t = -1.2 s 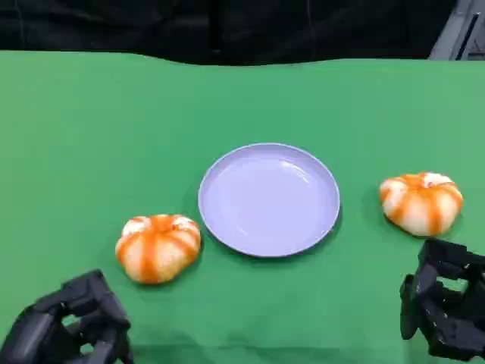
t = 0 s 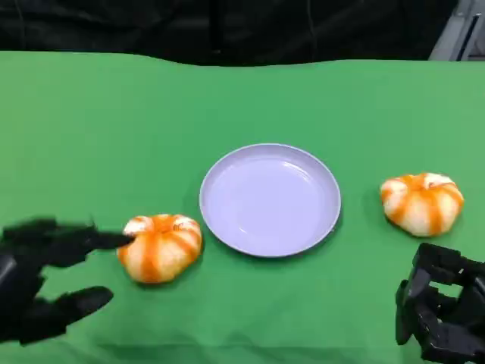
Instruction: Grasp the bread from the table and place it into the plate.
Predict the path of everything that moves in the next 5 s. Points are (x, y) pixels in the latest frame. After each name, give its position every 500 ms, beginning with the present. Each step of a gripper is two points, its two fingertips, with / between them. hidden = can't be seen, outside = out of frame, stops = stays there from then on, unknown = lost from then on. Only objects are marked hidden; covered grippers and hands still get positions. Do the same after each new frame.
orange-striped bread roll: (158, 248) (158, 248) (158, 248) (159, 247) (162, 244) (162, 239) (152, 204) (216, 159) (245, 168) (260, 191) (270, 205)
left gripper: (111, 294)/(134, 239) (124, 272)/(148, 176) (137, 276)/(155, 193) (149, 281)/(166, 211) (162, 272)/(174, 211) (168, 261)/(172, 212) (165, 226)/(156, 180) (226, 185)/(218, 136) (246, 196)/(251, 137) (252, 220)/(270, 151) (261, 231)/(278, 151)
right gripper: (401, 343)/(408, 303) (400, 343)/(405, 303) (398, 347)/(404, 306) (396, 349)/(403, 308) (395, 351)/(401, 309) (395, 353)/(401, 310) (395, 353)/(401, 310) (395, 354)/(402, 311) (392, 357)/(400, 314) (389, 360)/(397, 316) (387, 362)/(395, 318)

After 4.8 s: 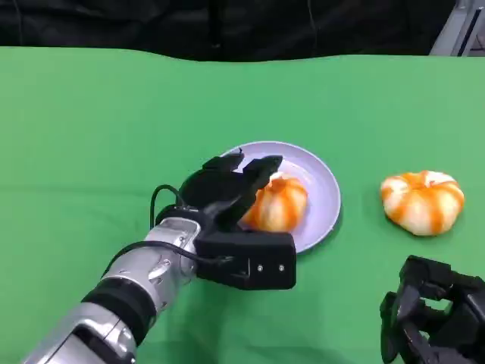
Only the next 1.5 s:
left gripper: (255, 234)/(282, 158) (268, 226)/(273, 140) (154, 355)/(164, 310) (91, 362)/(82, 323)
right gripper: (387, 362)/(396, 318) (386, 362)/(394, 318) (383, 351)/(393, 309) (404, 343)/(411, 303)

